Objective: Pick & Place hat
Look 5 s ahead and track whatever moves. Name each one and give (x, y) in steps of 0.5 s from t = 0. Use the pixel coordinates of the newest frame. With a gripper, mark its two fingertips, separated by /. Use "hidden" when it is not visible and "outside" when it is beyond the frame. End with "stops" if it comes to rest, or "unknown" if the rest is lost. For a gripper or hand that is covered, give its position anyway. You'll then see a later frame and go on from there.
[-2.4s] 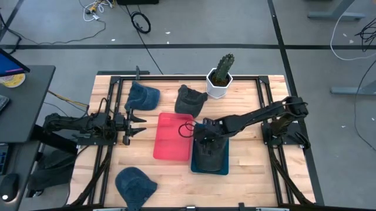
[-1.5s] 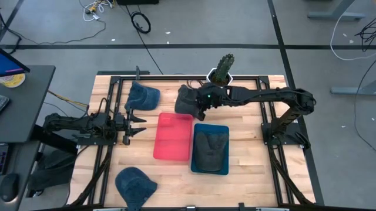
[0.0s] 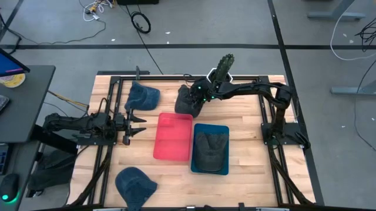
dark gray cap: (190, 101) (185, 96) (180, 90) (187, 105) (198, 125) (209, 145) (210, 148) stops
robot's right gripper: (189, 103)/(193, 98) (190, 103)/(192, 100) (185, 95)/(186, 95) (180, 96)/(180, 96) (202, 127)/(202, 127) (213, 145)/(213, 145) (216, 148)/(216, 148) (217, 149)/(217, 149) (216, 151)/(215, 148) (205, 148)/(204, 142) (202, 138)/(202, 138)

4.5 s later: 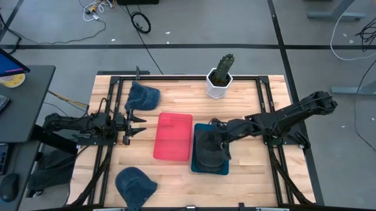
robot's right gripper: (205, 148)/(204, 142) (202, 138)/(202, 138) (204, 138)/(204, 138) (204, 140)/(204, 140) (201, 135)/(201, 134) (199, 134)/(199, 132) (208, 131)/(208, 130) (224, 126)/(223, 125) (233, 124)/(232, 123) (238, 123)/(238, 121) (240, 122)/(240, 121)

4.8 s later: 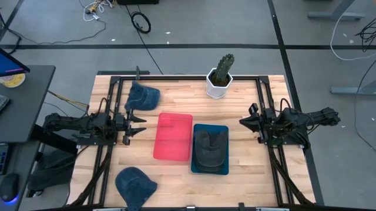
robot's left gripper: (146, 121)/(146, 128) (146, 121)/(146, 128) (146, 121)/(146, 128) (146, 121)/(146, 128) (146, 121)/(146, 128) (146, 121)/(145, 127) (146, 122)/(144, 126) (136, 125)/(131, 130) (127, 133)/(120, 139) (136, 141)/(130, 148) (149, 115)/(151, 121)

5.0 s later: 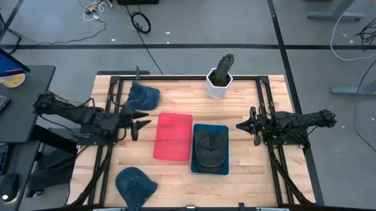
blue denim cap: (142, 97) (142, 97) (143, 97) (143, 98) (145, 97) (153, 94) (163, 103) (168, 116) (174, 129) (178, 139) (176, 143)
robot's left gripper: (149, 115)/(151, 121) (142, 98)/(147, 102) (140, 94)/(145, 96) (143, 96)/(147, 99) (147, 98)/(147, 98) (151, 98)/(151, 98) (160, 107)/(160, 107) (163, 119)/(163, 119) (168, 133)/(168, 133) (172, 146)/(172, 146) (170, 146)/(170, 146)

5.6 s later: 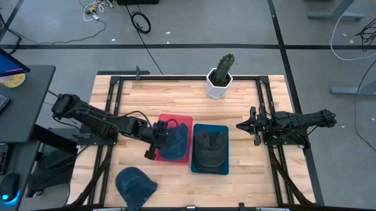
robot's left gripper: (168, 144)/(168, 144) (168, 146)/(168, 146) (170, 142)/(169, 144) (171, 139)/(168, 145) (168, 141)/(166, 149) (161, 156)/(157, 164) (155, 168)/(150, 176) (146, 178)/(140, 187) (147, 181)/(140, 190) (141, 182)/(135, 191) (131, 192)/(130, 200)

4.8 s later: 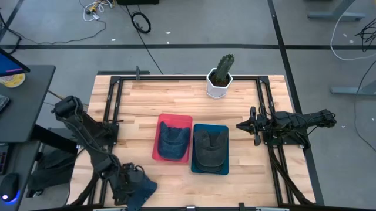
robot's left gripper: (134, 187)/(132, 196) outside outside outside (135, 206)/outside (127, 184)/(131, 192) (132, 186)/(136, 194) (131, 180)/(135, 188) (128, 180)/(132, 187) (128, 181)/(131, 187) (127, 186)/(127, 187)

